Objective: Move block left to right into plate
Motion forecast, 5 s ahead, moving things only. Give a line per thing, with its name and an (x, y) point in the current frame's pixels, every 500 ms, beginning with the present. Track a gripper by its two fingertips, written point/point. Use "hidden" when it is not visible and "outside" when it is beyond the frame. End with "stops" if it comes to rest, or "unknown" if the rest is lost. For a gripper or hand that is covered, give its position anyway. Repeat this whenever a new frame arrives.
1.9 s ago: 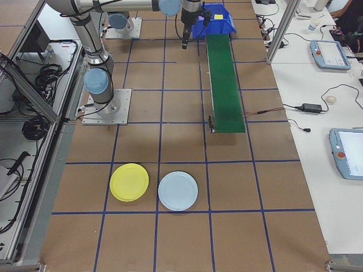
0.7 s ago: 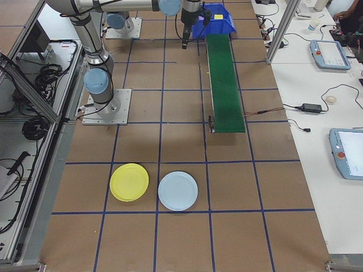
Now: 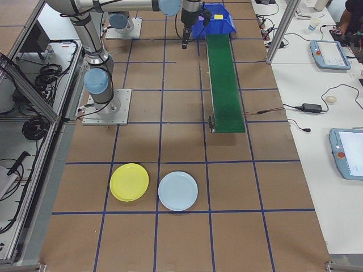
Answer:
right gripper: outside outside outside outside outside (204, 12)/(204, 9) (205, 14)/(205, 10) (206, 16)/(206, 12) (207, 16)/(207, 12) (208, 17)/(208, 13) (212, 18)/(213, 14)

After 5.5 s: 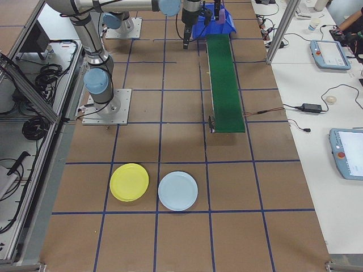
purple block: (221, 16) (220, 23) (219, 31) (219, 36) (220, 40) (221, 43) hidden hidden hidden hidden hidden
left gripper: (185, 49)/(186, 44) (185, 48)/(186, 44) (185, 48)/(186, 43) (185, 48)/(186, 43) (190, 50)/(191, 45) (198, 53)/(199, 48) (205, 58)/(207, 52) (213, 63)/(215, 57) (220, 67)/(222, 61) stops
right gripper: (217, 20)/(218, 15) (216, 27)/(217, 22) (216, 34)/(217, 29) (219, 29)/(219, 24) (221, 21)/(221, 16) (222, 14)/(222, 9) (222, 14)/(222, 10) (221, 15)/(221, 11) (221, 16)/(220, 12) (220, 20)/(220, 15) (219, 24)/(219, 19)

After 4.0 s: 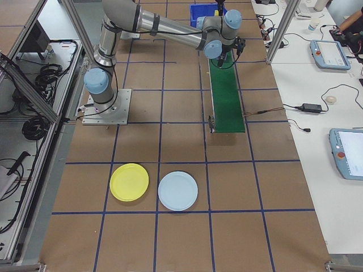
purple block: hidden hidden hidden (223, 65) (225, 70) (226, 76) (216, 102) (198, 146) (188, 175) (184, 188) (184, 188)
yellow block: (219, 15) hidden hidden hidden hidden hidden hidden (221, 45) (221, 48) (222, 51) (222, 55)
left gripper: (220, 67)/(222, 61) (221, 67)/(223, 61) (222, 68)/(223, 62) (223, 69)/(224, 62) (225, 74)/(226, 68) (228, 80)/(227, 73) (220, 106)/(218, 100) (203, 150)/(199, 143) (192, 183)/(187, 173) (196, 179)/(192, 168) (212, 145)/(208, 136)
right gripper: (221, 16)/(220, 11) (220, 20)/(220, 15) (219, 23)/(219, 19) (219, 27)/(219, 23) (219, 24)/(218, 20) (219, 22)/(218, 17) outside outside outside outside outside

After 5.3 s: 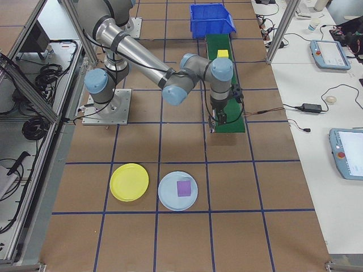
yellow block: (223, 57) (223, 61) (224, 65) (224, 69) (225, 72) (225, 76) (215, 92) (194, 117) (173, 143) (143, 168) (133, 177)
left gripper: (222, 124)/(218, 116) (224, 100)/(222, 93) (225, 78)/(225, 71) (226, 79)/(225, 72) (226, 80)/(226, 72) (226, 81)/(225, 74) (214, 96)/(214, 89) (194, 121)/(194, 114) (174, 147)/(173, 139) (141, 175)/(141, 166) (131, 187)/(131, 176)

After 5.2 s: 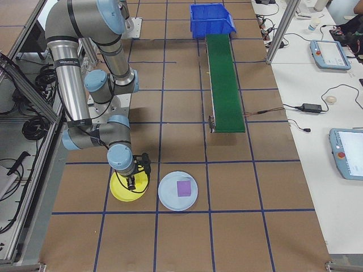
left gripper: (132, 189)/(131, 177) (162, 147)/(162, 138) (192, 105)/(193, 98) (196, 77)/(197, 72) (195, 53)/(195, 49) (195, 46)/(195, 42) (197, 49)/(198, 44) (199, 51)/(200, 46) stops

